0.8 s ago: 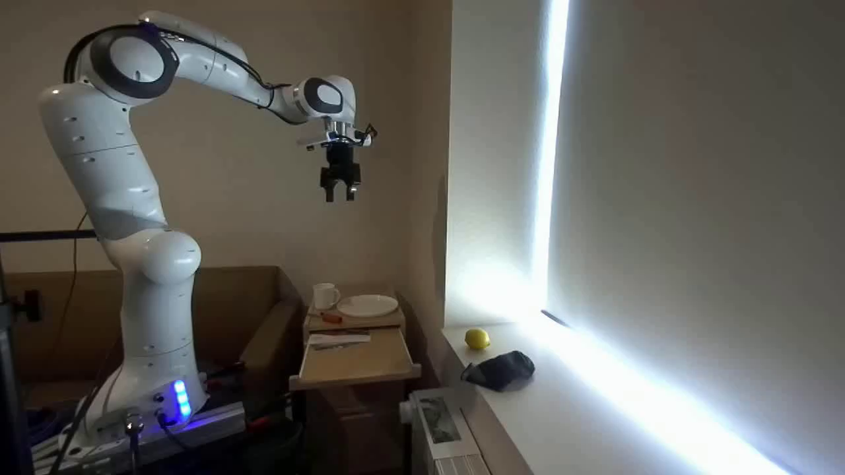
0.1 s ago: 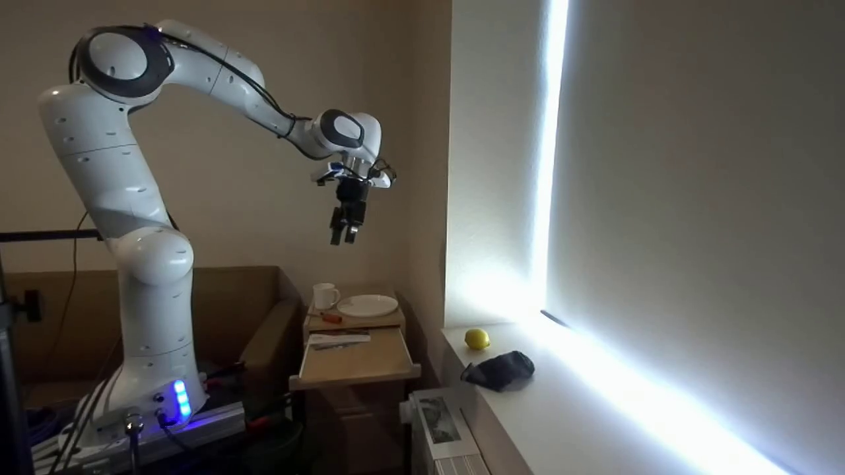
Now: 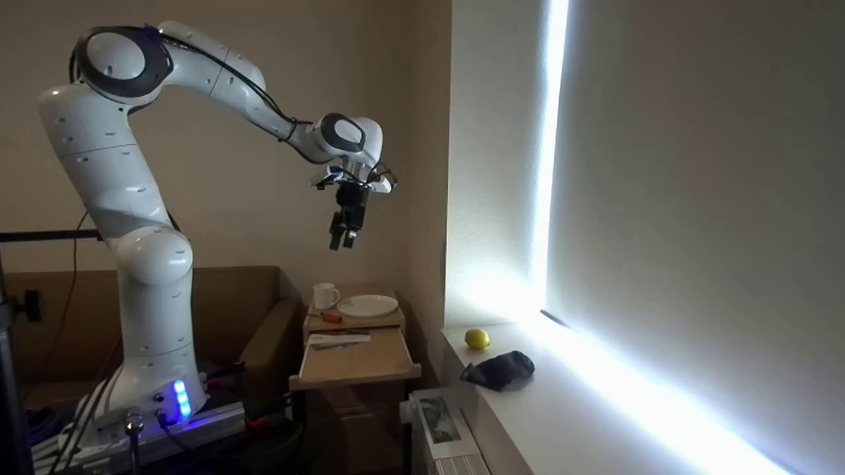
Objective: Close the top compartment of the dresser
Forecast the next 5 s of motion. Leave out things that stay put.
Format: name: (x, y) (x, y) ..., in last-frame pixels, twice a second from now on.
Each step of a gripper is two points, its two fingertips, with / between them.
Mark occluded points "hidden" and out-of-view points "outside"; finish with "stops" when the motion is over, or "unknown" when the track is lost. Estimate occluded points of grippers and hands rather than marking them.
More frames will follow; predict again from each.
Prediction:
gripper: (349, 247)/(335, 250) (350, 250)/(339, 251) (376, 293)/(367, 298) (352, 338)/(346, 339) (357, 345)/(354, 346) (354, 383)/(356, 381) (353, 388)/(354, 388) (355, 394)/(359, 390) (360, 402)/(368, 391) (346, 393)/(352, 379) (335, 381)/(336, 369)

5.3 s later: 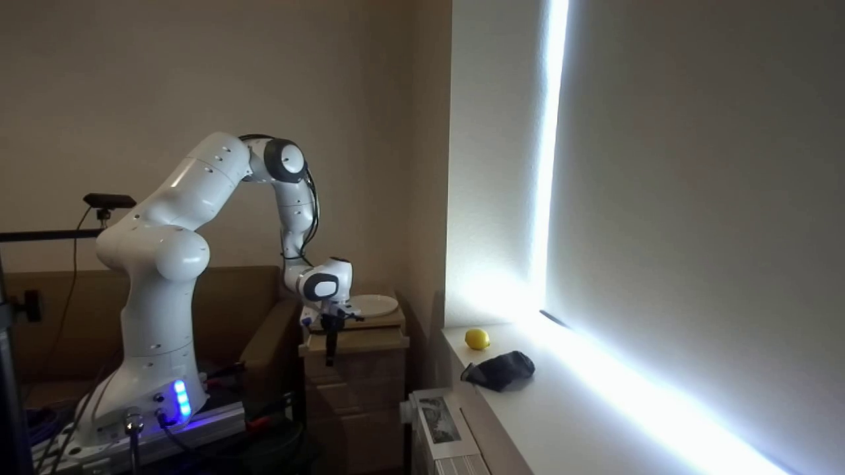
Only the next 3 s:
gripper: (330, 366)/(330, 354) (329, 354)/(328, 342) (333, 359)/(331, 348) (336, 369)/(335, 357) (336, 365)/(335, 352) (324, 359)/(323, 346) (350, 356)/(350, 346)

